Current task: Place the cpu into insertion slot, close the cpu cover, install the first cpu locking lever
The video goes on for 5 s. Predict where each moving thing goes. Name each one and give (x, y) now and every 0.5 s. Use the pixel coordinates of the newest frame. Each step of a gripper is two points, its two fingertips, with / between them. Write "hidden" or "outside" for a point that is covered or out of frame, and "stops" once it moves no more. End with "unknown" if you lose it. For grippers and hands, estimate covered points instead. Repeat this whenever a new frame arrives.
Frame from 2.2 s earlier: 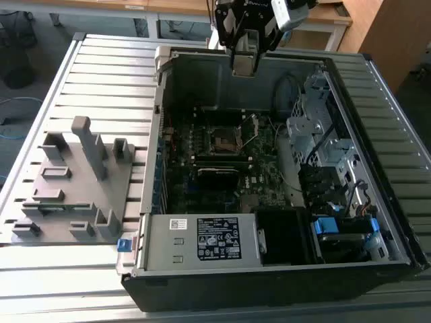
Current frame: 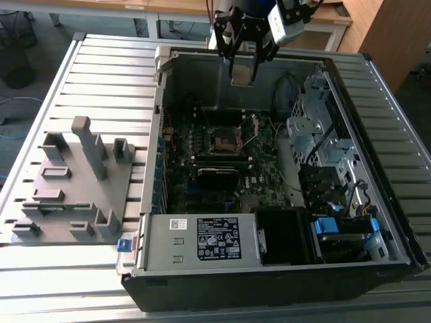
square silver CPU chip: (242, 75) (241, 78) (240, 80) (240, 81) (239, 81) (239, 83) (238, 86) (237, 89) (235, 92) stops
black two-finger gripper: (230, 76)/(253, 79) (229, 79)/(253, 82) (229, 81)/(252, 83) (228, 82)/(251, 84) (228, 82)/(251, 85) (228, 84)/(250, 86) (227, 87)/(249, 89) (226, 90)/(247, 93) (224, 93)/(246, 95) stops

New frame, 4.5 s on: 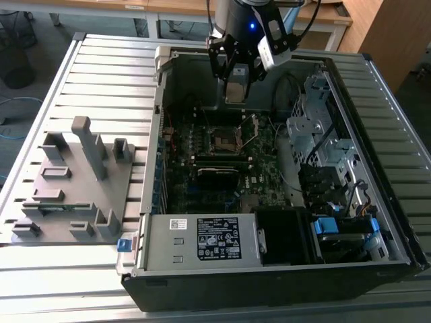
square silver CPU chip: (235, 93) (235, 94) (235, 94) (234, 95) (234, 96) (233, 97) (233, 99) (232, 102) (232, 106) (231, 109) (231, 111)
black two-finger gripper: (224, 94)/(246, 96) (224, 94)/(246, 97) (224, 95)/(246, 98) (224, 96)/(246, 98) (224, 96)/(246, 99) (223, 98)/(245, 101) (223, 100)/(244, 103) (222, 103)/(243, 106) (221, 106)/(242, 109) (221, 109)/(242, 112) (220, 111)/(241, 114)

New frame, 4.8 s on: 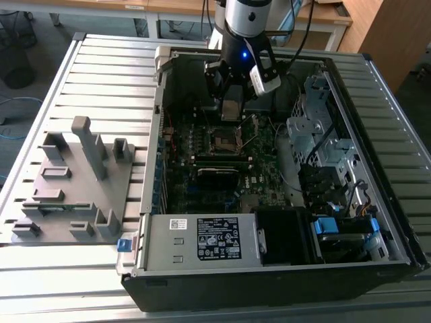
square silver CPU chip: (231, 110) (231, 111) (230, 112) (230, 113) (230, 114) (230, 115) (230, 115) (230, 116) (229, 117) (228, 118) (227, 120)
black two-finger gripper: (220, 111)/(241, 114) (220, 112)/(241, 115) (220, 113)/(240, 115) (220, 113)/(240, 116) (220, 114)/(240, 117) (220, 115)/(240, 118) (220, 116)/(240, 119) (220, 116)/(240, 119) (219, 117)/(239, 120) stops

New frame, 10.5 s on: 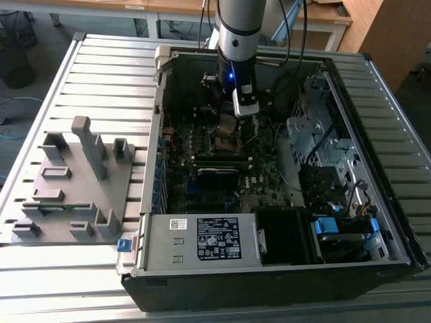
black two-finger gripper: (218, 120)/(236, 128) (219, 120)/(236, 129) (220, 120)/(236, 130) (221, 119)/(236, 131) (222, 119)/(236, 132) (222, 120)/(236, 133) (224, 119)/(235, 135) stops

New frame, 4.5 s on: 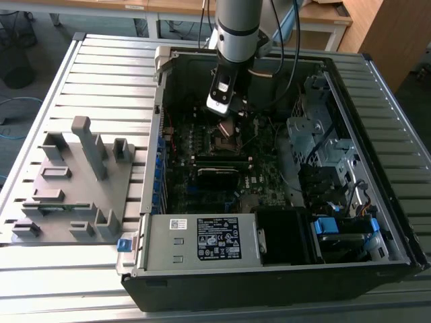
black two-finger gripper: (224, 119)/(234, 135) (225, 119)/(233, 136) (226, 120)/(233, 137) (226, 120)/(233, 137) (227, 120)/(232, 138) (227, 121)/(232, 138) (228, 121)/(231, 139) (228, 121)/(231, 139) (228, 122)/(230, 140) stops

